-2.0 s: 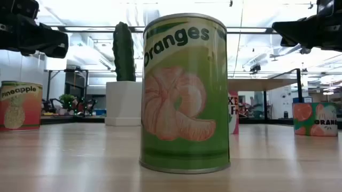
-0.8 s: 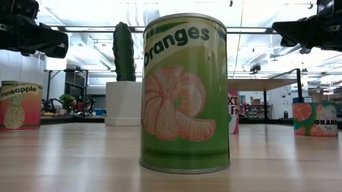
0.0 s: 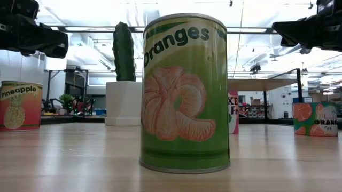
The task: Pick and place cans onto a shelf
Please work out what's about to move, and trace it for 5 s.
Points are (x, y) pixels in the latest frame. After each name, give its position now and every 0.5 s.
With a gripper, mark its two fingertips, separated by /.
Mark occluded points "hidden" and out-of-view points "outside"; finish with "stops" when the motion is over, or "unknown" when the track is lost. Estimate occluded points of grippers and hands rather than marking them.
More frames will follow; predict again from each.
robot's left gripper: (65, 37)/(65, 37) (66, 18)/(66, 18) outside outside outside outside (156, 25)/(156, 25) (160, 68)/(161, 63) (161, 76)/(164, 71) (161, 84)/(163, 81) (161, 91)/(163, 88)
robot's right gripper: (274, 30)/(274, 30) (274, 30)/(274, 30) (272, 21)/(272, 21) (273, 9)/(273, 9) (274, 1)/(274, 1) outside (273, 2)/(273, 2) (272, 3)/(272, 3) (272, 5)/(272, 5) stops

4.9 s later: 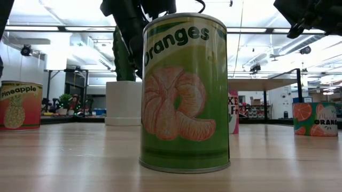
robot's left gripper: (160, 91)/(163, 88) (163, 87)/(166, 83) (182, 27)/(190, 14) (174, 16)/(183, 6) (169, 39)/(177, 32) (180, 49)/(189, 43) (182, 56)/(191, 51) (181, 56)/(191, 51) (187, 40)/(193, 35) (193, 53)/(194, 53) (188, 56)/(188, 56)
robot's right gripper: (271, 6)/(271, 6) (271, 6)/(271, 6) (271, 6)/(271, 6) (271, 6)/(271, 6) (269, 10)/(269, 10) (268, 12)/(268, 12) stops

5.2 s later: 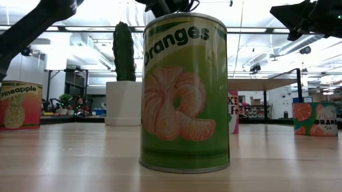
robot's left gripper: (186, 58)/(186, 58) (184, 59)/(184, 59) (180, 48)/(180, 48) (173, 65)/(173, 65) (172, 66)/(172, 66) (172, 55)/(172, 55) (160, 14)/(160, 14) outside (126, 14)/(126, 14) (54, 59)/(54, 59) (33, 71)/(34, 71)

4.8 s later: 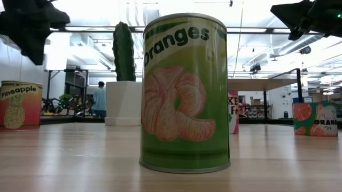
pineapple can: (20, 106) (20, 106) (20, 106) (20, 105) (25, 99) (30, 94) (79, 50) (134, 19) (166, 17) (189, 21) hidden
robot's left gripper: (38, 66)/(38, 66) (28, 73)/(38, 74) (17, 79)/(42, 83) (16, 85)/(41, 88) (17, 90)/(41, 93) (23, 85)/(45, 87) (82, 41)/(95, 31) (135, 1)/outside outside (186, 14)/(199, 9) (188, 34)/(201, 32)

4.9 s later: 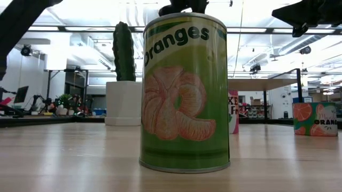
robot's left gripper: (189, 32)/(202, 30) (185, 47)/(198, 43) (181, 50)/(194, 47) (182, 46)/(195, 43) (182, 40)/(188, 40) (188, 33)/(188, 33) (169, 8)/(169, 8) (160, 11)/(160, 11) (171, 35)/(171, 35) (176, 50)/(176, 50) (180, 59)/(180, 59)
robot's right gripper: (269, 17)/(269, 17) (269, 17)/(269, 17) (269, 17)/(269, 17) (269, 17)/(269, 17) (269, 17)/(269, 17) (253, 34)/(253, 34) (234, 26)/(234, 26) (217, 27)/(217, 27) (208, 49)/(208, 49) (199, 61)/(199, 61) (198, 63)/(198, 63)

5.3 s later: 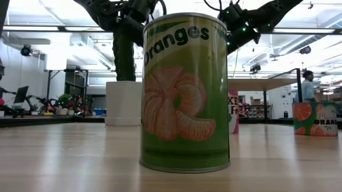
robot's left gripper: (180, 60)/(180, 60) (176, 62)/(176, 62) (171, 66)/(171, 66) (172, 51)/(172, 51) (166, 39)/(166, 39) (162, 35)/(162, 35) (164, 35)/(164, 35) (164, 35)/(164, 35) (147, 14)/(147, 14) (134, 12)/(134, 12) (135, 11)/(135, 11)
robot's right gripper: (197, 63)/(197, 63) (196, 63)/(196, 63) (198, 62)/(198, 62) (195, 65)/(195, 65) (192, 64)/(192, 64) (186, 71)/(186, 71) (188, 73)/(188, 73) (190, 53)/(190, 53) (200, 29)/(200, 29) (230, 53)/(230, 53) (235, 68)/(235, 68)

